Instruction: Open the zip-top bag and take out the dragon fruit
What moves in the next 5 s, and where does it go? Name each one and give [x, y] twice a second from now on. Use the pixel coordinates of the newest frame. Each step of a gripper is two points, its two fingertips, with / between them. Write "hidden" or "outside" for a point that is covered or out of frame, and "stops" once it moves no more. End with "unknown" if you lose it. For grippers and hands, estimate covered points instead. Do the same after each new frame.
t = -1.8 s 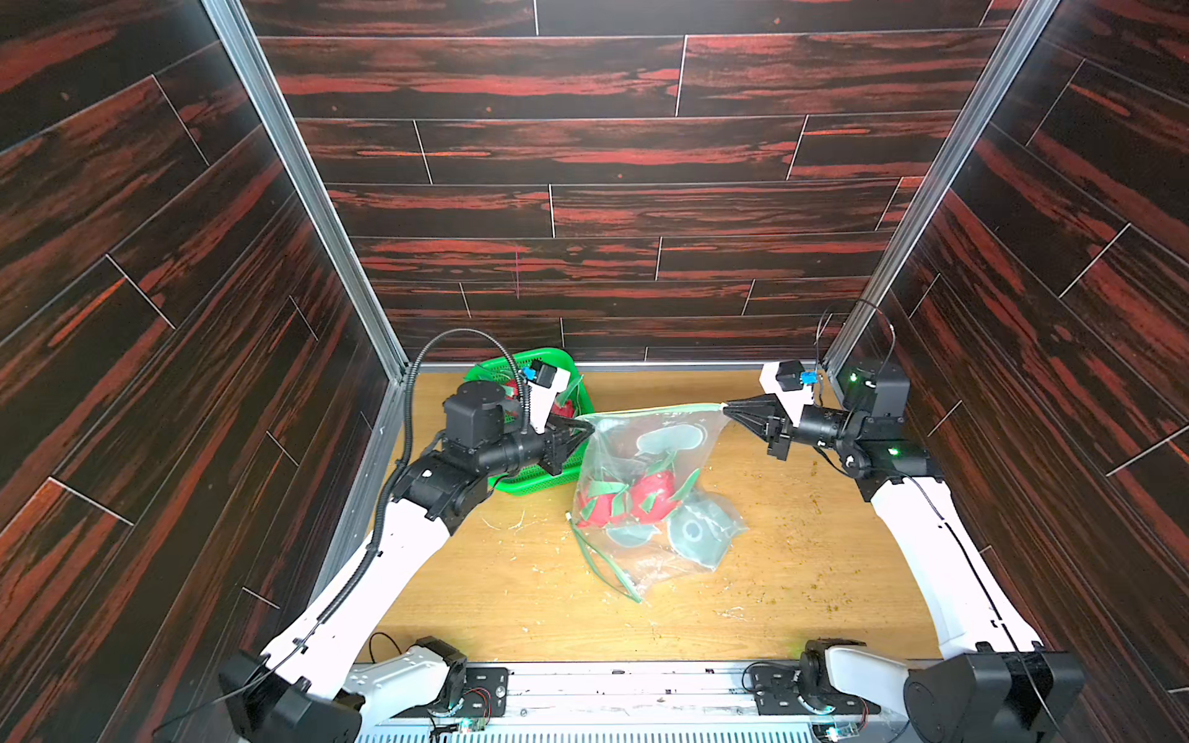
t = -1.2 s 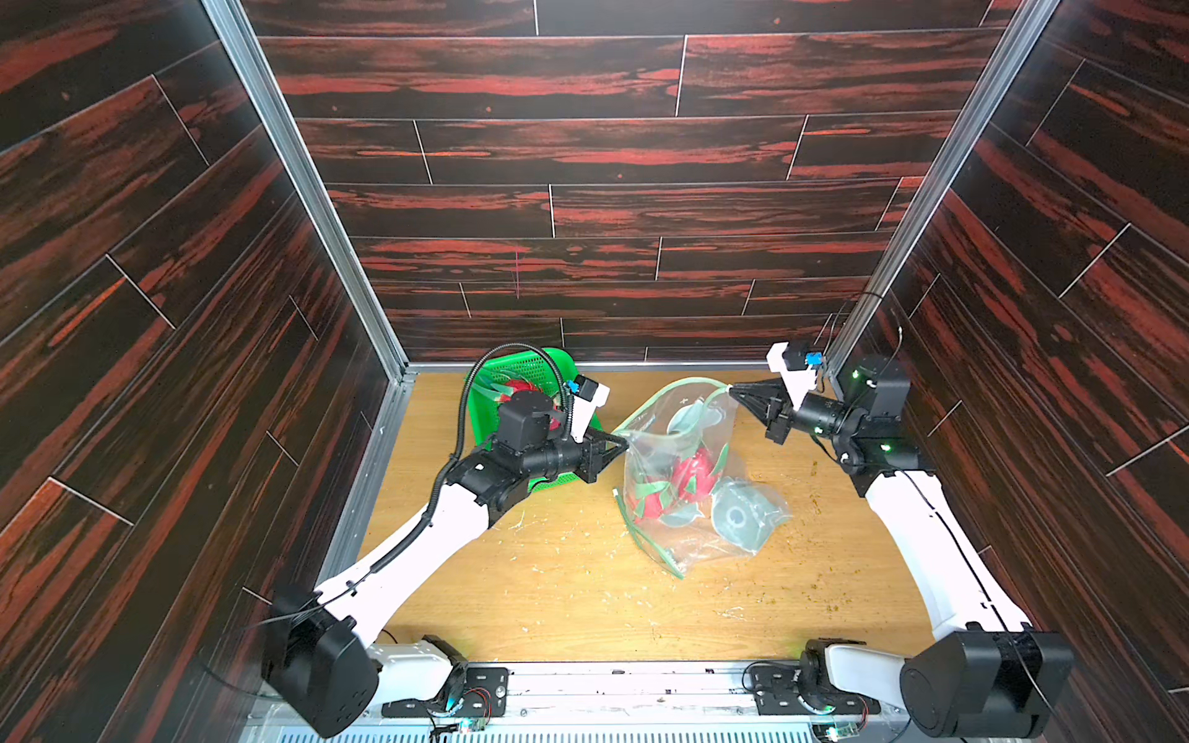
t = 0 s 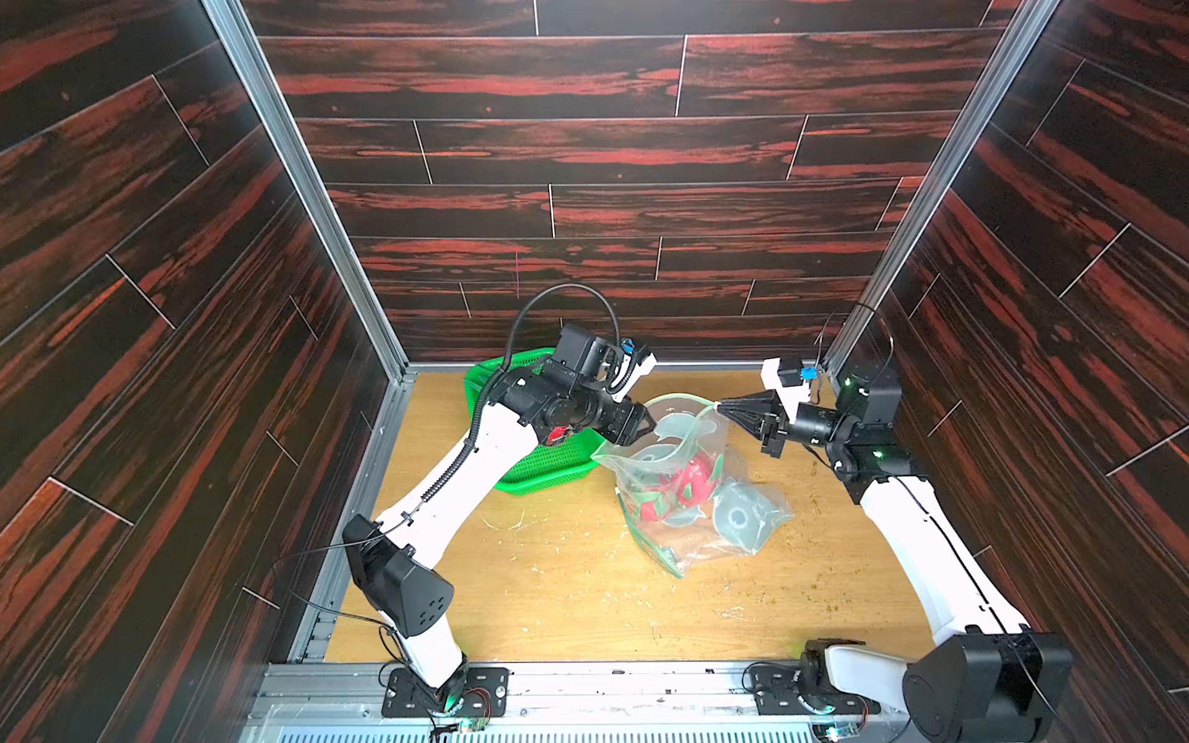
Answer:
clear zip-top bag with green print: [669, 472] [669, 472] [669, 469] [670, 466] [671, 464] [670, 467] [670, 473] [671, 478] [671, 486] [671, 495] [671, 498]
flat clear zip-top bag with green seal: [702, 520] [702, 520] [690, 511] [683, 501] [682, 496] [682, 496] [682, 497] [682, 498] [681, 500] stops
robot's left gripper: [632, 413]/[653, 427] [644, 412]/[644, 412] [657, 402]/[658, 402] [664, 390]/[664, 390] [678, 388]/[678, 388] [677, 389]/[677, 389] [672, 397]/[672, 396] [665, 406]/[665, 406] [665, 422]/[665, 422] [671, 439]/[671, 439] [676, 452]/[677, 452]
robot's right gripper: [719, 407]/[719, 405] [719, 404]/[720, 403] [737, 352]/[744, 345] [742, 358]/[749, 361] [686, 414]/[692, 416] [678, 435]/[686, 437] [657, 453]/[670, 456] [649, 467]/[663, 469] [654, 490]/[669, 493] [656, 513]/[670, 518] [661, 525]/[677, 530]

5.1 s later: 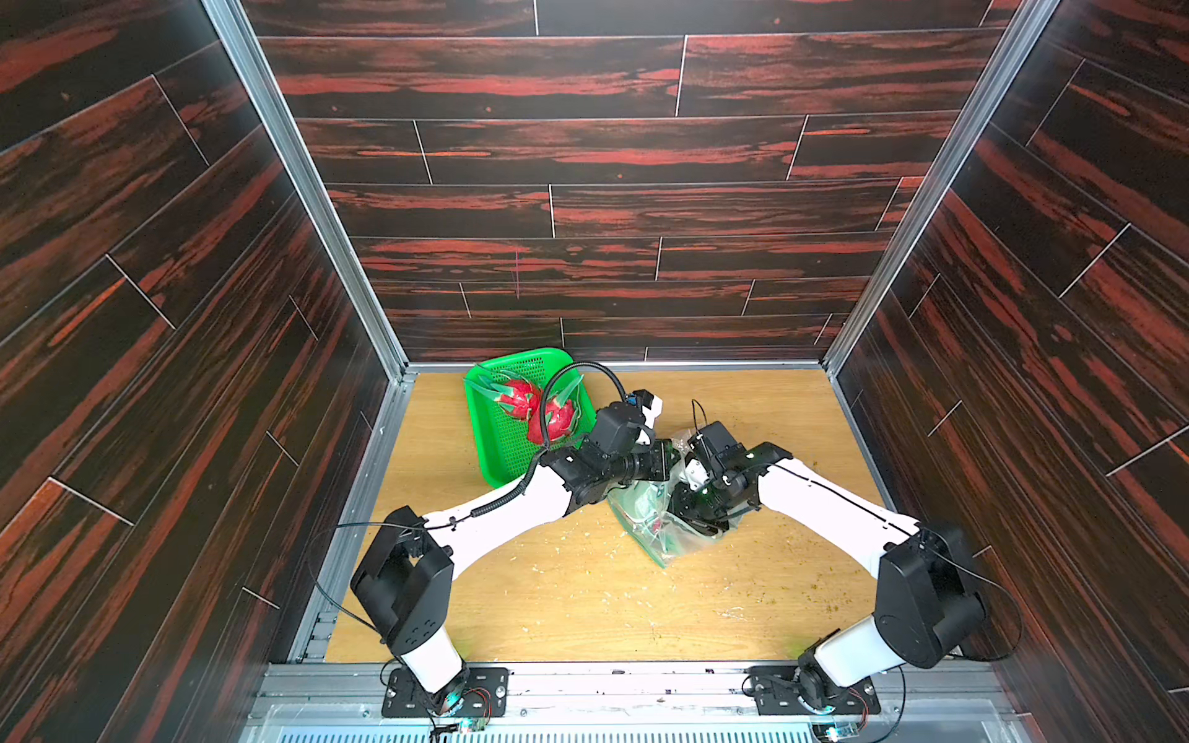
red dragon fruit with green leaves: [658, 518] [663, 513] [671, 498] [677, 482] [682, 472] [684, 473] [687, 475] [689, 476] [688, 478] [686, 481] [672, 500]
robot's left gripper: [677, 454]/[678, 454] [667, 459]/[682, 460] [656, 485]/[674, 488] [662, 504]/[678, 507] [665, 503]/[681, 505] [677, 520]/[679, 520] [680, 515]/[680, 515] [691, 515]/[691, 515] [689, 512]/[690, 512] [685, 510]/[685, 510] [677, 492]/[677, 492]
robot's right gripper: [663, 527]/[678, 532] [664, 534]/[676, 538] [667, 534]/[678, 538] [666, 548]/[678, 554] [662, 552]/[673, 557] [664, 551]/[674, 556] [669, 555]/[680, 560] [662, 551]/[672, 556] [651, 541]/[663, 548] [652, 539]/[657, 542] [657, 524]/[663, 527]

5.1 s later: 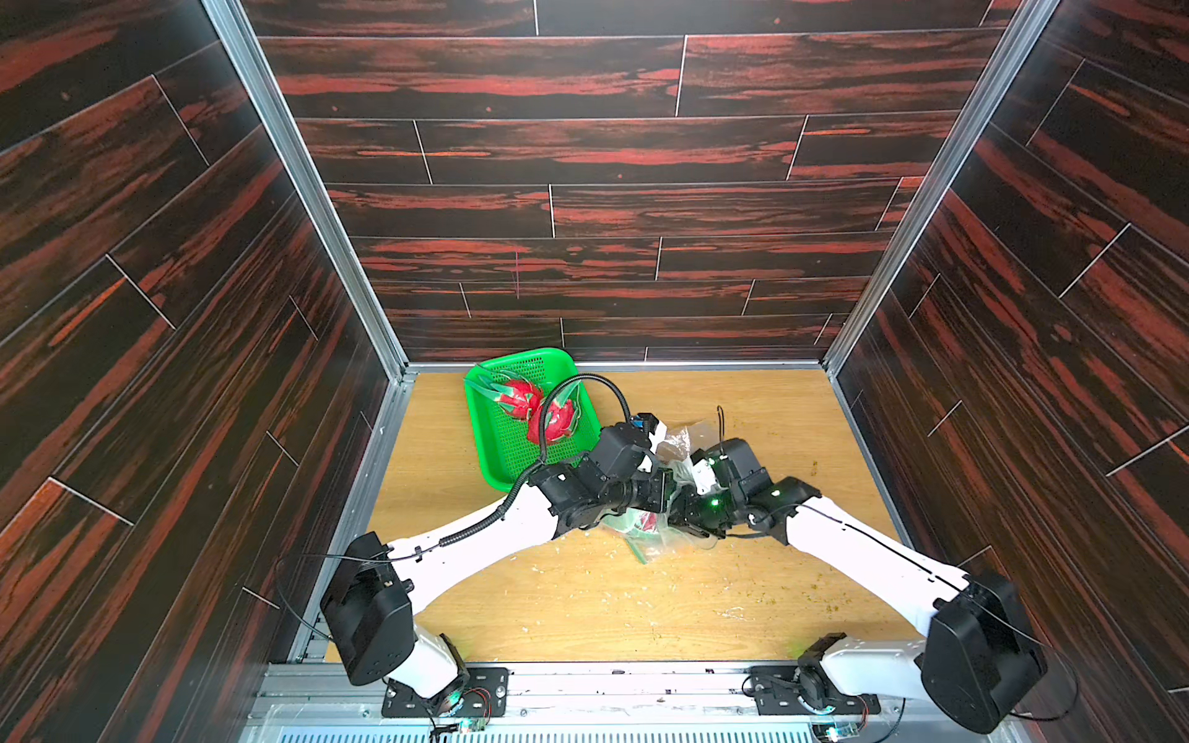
clear zip-top bag with green print: [672, 492] [666, 498] [671, 495] [676, 484] [679, 471] [681, 459] [686, 454] [689, 456] [692, 461] [691, 465] [668, 468]
red dragon fruit with green leaves: [671, 513] [660, 518] [672, 508] [682, 491] [683, 475] [684, 459] [689, 452] [689, 430] [689, 397] [687, 377] [633, 350]
red dragon fruit with green leaves: [669, 505] [672, 530] [689, 529] [702, 515] [703, 501] [704, 487] [706, 482] [701, 483] [691, 487] [687, 487] [676, 487]
robot's left gripper: [673, 485]/[673, 485] [655, 471]/[670, 472] [631, 470]/[665, 476] [614, 493]/[650, 509] [648, 512]/[680, 533] [670, 504]/[696, 517] [689, 510]/[691, 511] [690, 516]/[690, 516] [685, 530]/[685, 530] [683, 534]/[683, 534] [674, 532]/[674, 532]
robot's right gripper: [659, 520]/[665, 522] [673, 499]/[673, 499] [682, 492]/[682, 492] [688, 464]/[688, 464] [691, 440]/[691, 440] [699, 426]/[699, 426] [702, 422]/[702, 422] [713, 402]/[713, 402] [717, 365]/[717, 365] [716, 328]/[716, 328] [656, 297]/[656, 297]

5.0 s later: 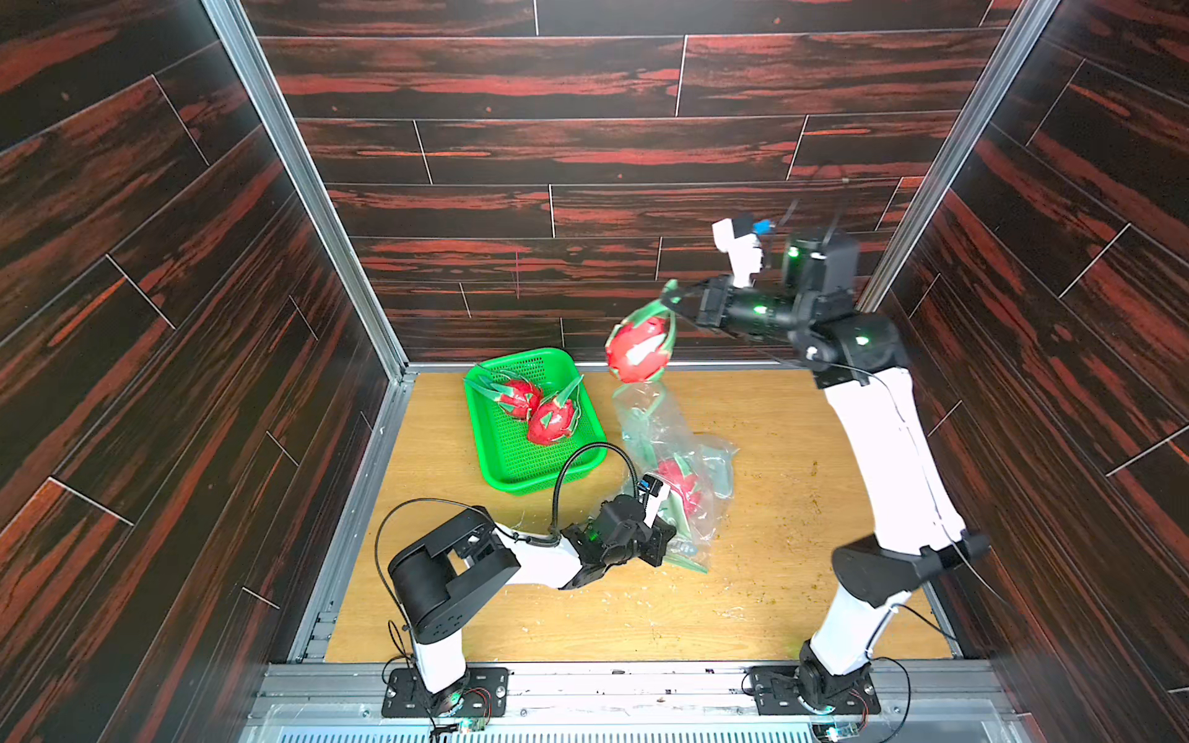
red dragon fruit with green leaves: [637, 347] [568, 391] [527, 421] [516, 433] stops
robot's left gripper: [674, 531]/[675, 532] [667, 537]/[668, 537] [668, 542]/[669, 542] [671, 546]/[671, 546] [671, 548]/[671, 548] [671, 548]/[671, 548] [672, 549]/[673, 550] [663, 547]/[672, 553] stops
robot's right gripper: [663, 297]/[663, 297] [569, 336]/[569, 336] [532, 385]/[532, 385] [517, 398]/[518, 398] [513, 393]/[517, 393] [513, 358]/[525, 356] [591, 317]/[606, 316] [627, 391]/[645, 393] [606, 398]/[623, 402] [606, 407]/[631, 412] [625, 429]/[625, 429]

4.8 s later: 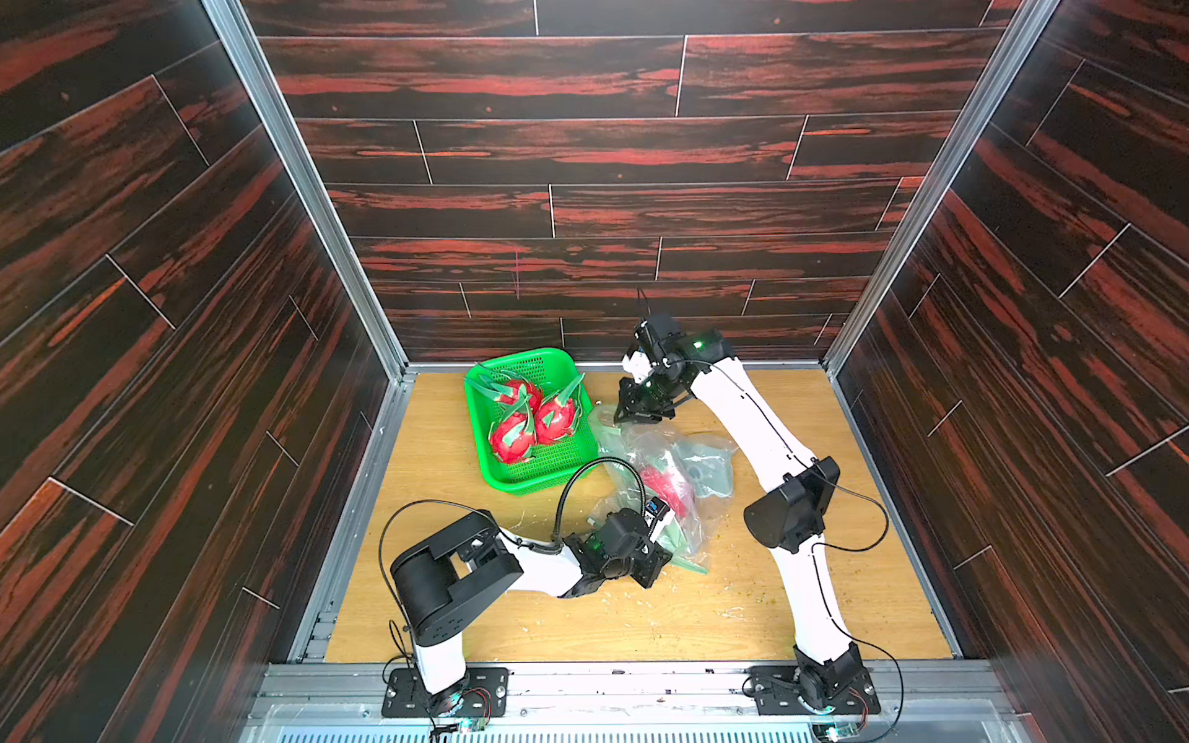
clear zip-top bag with green print: [654, 476] [662, 462] [666, 423] [674, 441] [679, 457] stops
red dragon fruit with green leaves: [663, 492] [673, 486] [673, 445] [686, 457] [692, 467] stops
robot's left gripper: [663, 552]/[671, 558] [665, 540]/[674, 548] [671, 475]/[681, 485] [645, 414]/[657, 419] [656, 424]/[668, 426] [659, 435]/[670, 437] [635, 433]/[651, 436] [629, 435]/[643, 435] [633, 432]/[643, 431] [647, 430]/[658, 428] [668, 432]/[679, 429]
robot's right gripper: [617, 420]/[626, 422] [645, 403]/[645, 403] [691, 352]/[692, 352] [681, 391]/[681, 391] [679, 411]/[679, 411] [679, 421]/[679, 421] [671, 414]/[671, 414] [670, 408]/[671, 409] [667, 404]/[667, 404] [705, 387]/[715, 392] [703, 444]/[720, 455]

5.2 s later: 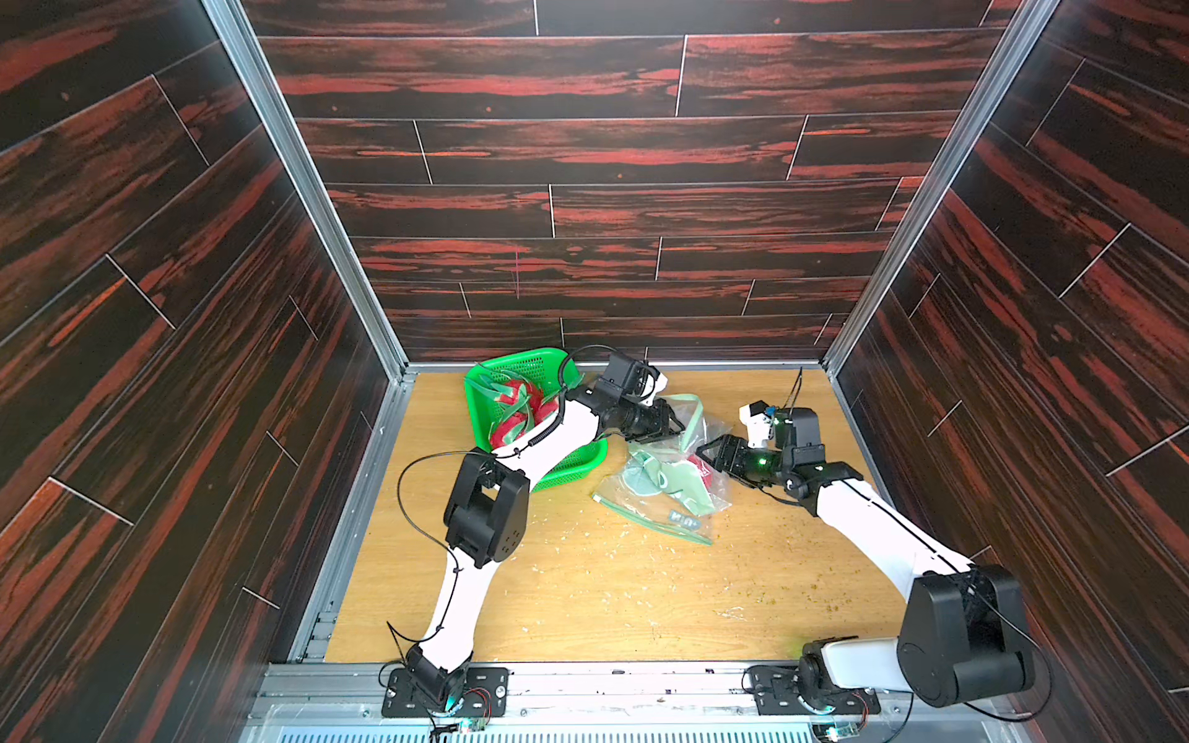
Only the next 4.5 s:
robot's right gripper: [697, 451]/[717, 462] [705, 453]/[707, 454] [713, 453]/[713, 453] [711, 455]/[711, 455] [710, 458]/[710, 458] [710, 458]/[710, 458] [711, 458]/[713, 459] [736, 440]/[745, 449] [726, 427]/[728, 444] [723, 421]/[720, 441]

